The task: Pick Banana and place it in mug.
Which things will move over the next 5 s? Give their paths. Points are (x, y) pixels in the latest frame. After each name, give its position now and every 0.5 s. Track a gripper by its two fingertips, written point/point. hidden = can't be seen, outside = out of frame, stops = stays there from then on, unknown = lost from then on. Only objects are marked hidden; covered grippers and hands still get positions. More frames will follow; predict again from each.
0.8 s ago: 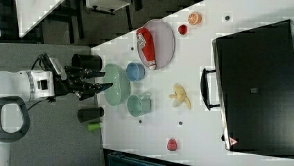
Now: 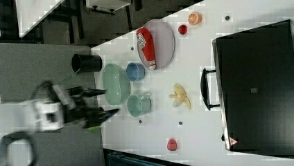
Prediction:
peeled toy banana: (181, 96) (181, 96) (181, 96) (182, 97) (173, 95) (158, 91) (143, 95) (128, 101) (113, 108) (127, 106) (138, 105)
robot gripper: (119, 109)/(107, 91) (166, 106)/(154, 95) (177, 104)/(167, 97) (188, 102)/(181, 98) (182, 98)/(176, 96) (167, 94)/(162, 92) (152, 98)/(146, 96) (136, 105)/(130, 103) (120, 112)/(115, 109) (128, 116)/(120, 111) (133, 115)/(123, 107)

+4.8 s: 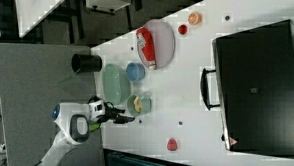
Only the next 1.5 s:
robot gripper: (135, 119)/(125, 111) (131, 110)/(120, 101) (122, 108)/(111, 94) (108, 114)/(96, 91)

